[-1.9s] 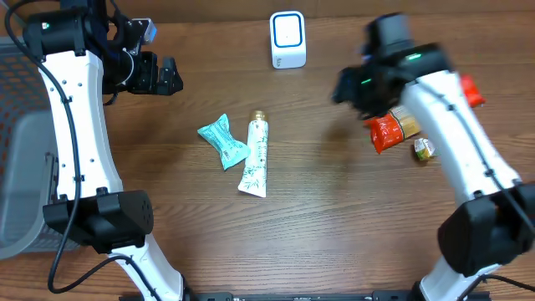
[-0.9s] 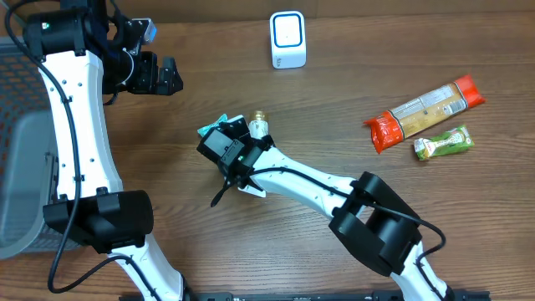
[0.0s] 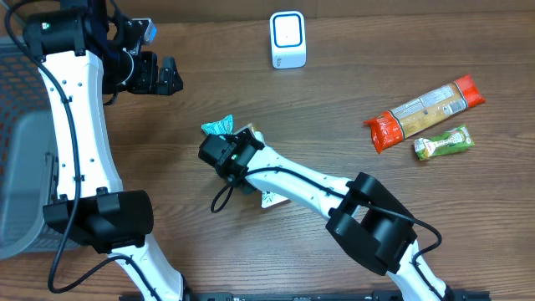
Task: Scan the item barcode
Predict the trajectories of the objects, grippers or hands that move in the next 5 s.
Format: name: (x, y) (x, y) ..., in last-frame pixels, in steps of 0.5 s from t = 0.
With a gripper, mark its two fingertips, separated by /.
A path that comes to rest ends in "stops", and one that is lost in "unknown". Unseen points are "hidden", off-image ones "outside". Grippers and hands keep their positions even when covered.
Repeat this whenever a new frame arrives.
white tube with gold cap: (264, 166) (271, 163) (278, 160) (285, 159) (291, 159) (291, 159) (297, 95) (303, 35) (305, 23) (307, 24) (308, 28)
right gripper: (247, 189)/(266, 162) (266, 176)/(280, 151) (286, 162)/(294, 140) (290, 161)/(301, 143) (283, 167)/(304, 155) (288, 167)/(303, 156) (293, 107)/(308, 99) (296, 45)/(311, 37) (299, 29)/(311, 21) (301, 29)/(312, 22) (302, 33)/(313, 25)

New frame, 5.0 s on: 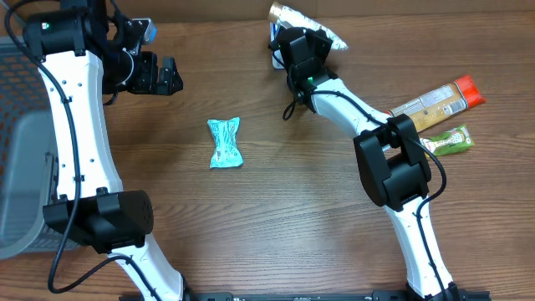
white tube with gold cap: (308, 28) (358, 59) (407, 91) (456, 123) (452, 134) stops
teal packet: (225, 143) (225, 143) (225, 143) (225, 143) (225, 143) (225, 143) (225, 143) (232, 142) (266, 137) (277, 141) (282, 148)
green snack packet: (444, 143) (444, 144) (444, 145) (444, 146) (446, 155) stops
right gripper: (302, 33)/(313, 25) (343, 59)/(353, 54) (384, 84)/(394, 82) (425, 110)/(435, 110) (283, 100)/(283, 84) (262, 114)/(263, 99) (242, 128)/(243, 113) (232, 137)/(234, 124) (264, 129)/(266, 118) (273, 136)/(278, 128) (276, 147)/(286, 142)

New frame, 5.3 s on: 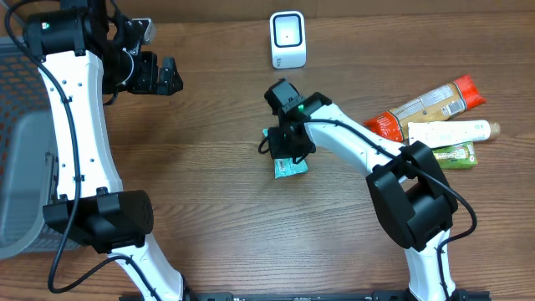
teal packet: (285, 152) (293, 153) (293, 154) (293, 154) (293, 154) (294, 154) (296, 154) (294, 153) (294, 153) (295, 153) (287, 158)
right gripper: (278, 154)/(290, 150) (269, 157)/(296, 157) (283, 151)/(299, 150) (283, 156)/(299, 153) (283, 160)/(299, 155) (289, 158)/(298, 148) (298, 154)/(296, 139) (281, 162)/(305, 163) (290, 151)/(306, 149) (300, 139)/(308, 135) (289, 145)/(298, 143)

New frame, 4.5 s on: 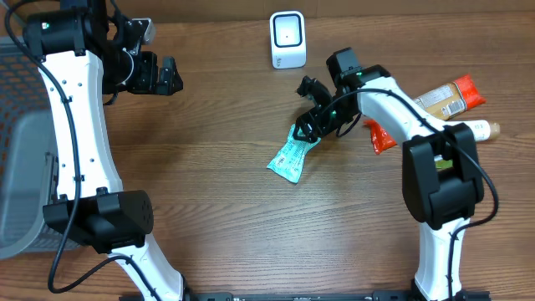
teal packet: (295, 153) (287, 158) (286, 147) (291, 112) (301, 55) (304, 26) (302, 17) (298, 15) (293, 17) (290, 20) (283, 23)
right gripper: (300, 139)/(308, 135) (289, 145)/(298, 143) (290, 134)/(299, 133) (298, 103)/(306, 101) (309, 54)/(314, 49) (308, 29)/(314, 24) (301, 18)/(309, 16) (294, 19)/(303, 19) (289, 21)/(298, 21) (286, 24)/(295, 24) (280, 26)/(289, 26)

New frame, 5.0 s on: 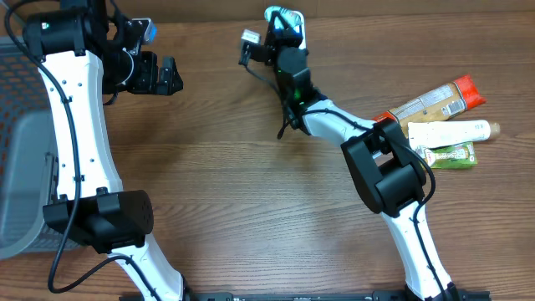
teal packet: (283, 23) (334, 69) (385, 115) (420, 127) (441, 135) stops
right gripper: (280, 26)/(289, 26) (338, 64)/(346, 63) (395, 101)/(403, 100) (413, 101)/(428, 85) (439, 144)/(439, 113) (443, 136)/(485, 128) (427, 129)/(488, 128) (400, 152)/(454, 146) (387, 167)/(435, 161) (384, 171)/(430, 165) (384, 171)/(430, 165)

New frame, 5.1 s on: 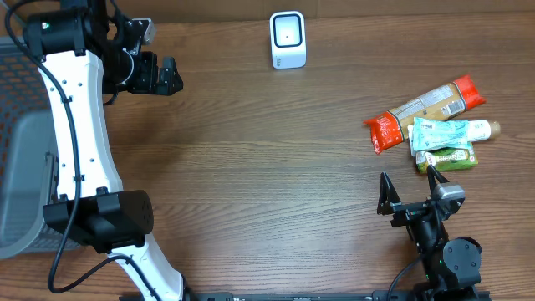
left gripper: (171, 59)/(181, 84) (173, 59)/(183, 84) (274, 98)/(278, 115) (237, 64)/(229, 79) (177, 103)/(225, 129) (171, 151)/(223, 173) (174, 166)/(222, 186) stops

